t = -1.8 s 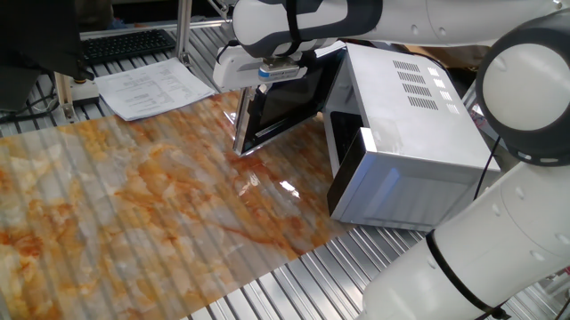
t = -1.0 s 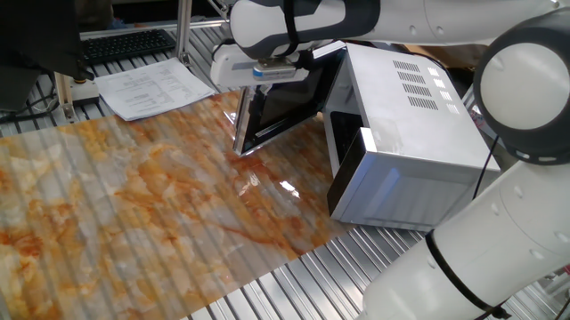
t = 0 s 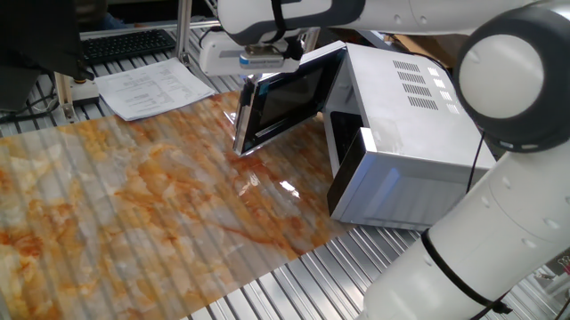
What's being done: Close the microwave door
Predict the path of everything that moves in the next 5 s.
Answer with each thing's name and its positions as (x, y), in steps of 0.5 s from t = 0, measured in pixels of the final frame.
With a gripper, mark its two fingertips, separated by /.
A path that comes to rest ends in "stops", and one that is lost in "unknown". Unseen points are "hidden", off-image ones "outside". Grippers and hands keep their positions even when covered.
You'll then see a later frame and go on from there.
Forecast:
gripper: (245, 104)/(245, 104) (241, 96)/(241, 96) (239, 96)/(239, 96) (239, 96)/(239, 96) (237, 96)/(237, 96) (230, 87)/(230, 87) (229, 82)/(229, 82) (226, 68)/(226, 68) (233, 57)/(233, 57) (238, 61)/(238, 61) (243, 69)/(243, 69)

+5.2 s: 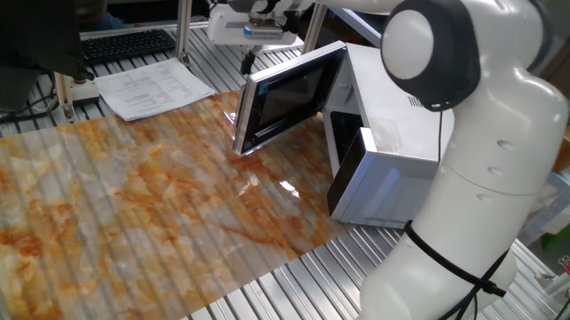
microwave door with metal handle: (288, 97) (288, 97) (290, 100) (291, 100) (291, 100) (291, 100) (293, 101) (295, 103) (296, 103) (299, 105) (304, 107)
gripper: (245, 72)/(245, 72) (249, 78)/(249, 78) (254, 83)/(254, 83) (254, 83)/(254, 83) (254, 83)/(254, 83) (254, 84)/(254, 84) (255, 85)/(255, 85) (259, 96)/(259, 96) (263, 97)/(263, 97) (277, 91)/(277, 91) (284, 98)/(284, 98)

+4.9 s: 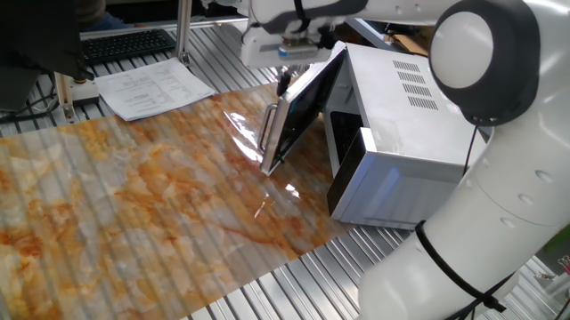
microwave door with metal handle: (303, 107) (309, 110) (312, 111) (315, 113) (317, 114) (318, 114) (318, 114) (320, 114) (322, 115) (326, 116) (331, 117)
gripper: (282, 96)/(282, 96) (291, 103)/(291, 103) (296, 105)/(296, 105) (304, 111)/(304, 111) (306, 113)/(306, 113) (306, 112)/(306, 112) (306, 112)/(306, 112) (309, 113)/(309, 113) (313, 118)/(313, 118) (318, 118)/(318, 118) (330, 114)/(330, 114)

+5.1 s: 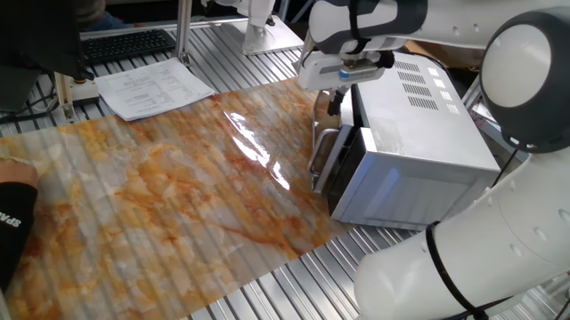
gripper: (333, 114)/(333, 114) (338, 116)/(338, 116) (341, 120)/(341, 120) (342, 120)/(342, 120) (344, 120)/(344, 120) (346, 120)/(346, 120) (345, 120)/(345, 120) (337, 121)/(337, 121) (320, 118)/(320, 118) (316, 114)/(316, 114) (316, 114)/(316, 114)

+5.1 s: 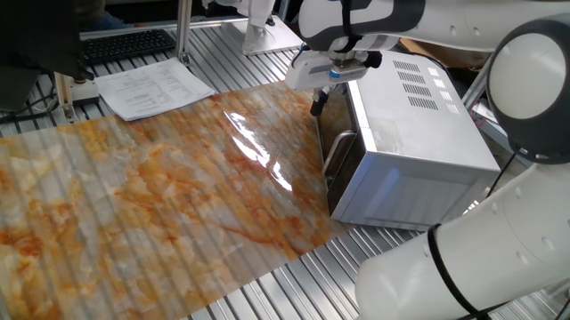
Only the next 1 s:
gripper: (315, 114)/(315, 114) (314, 114)/(314, 114) (298, 117)/(298, 117)

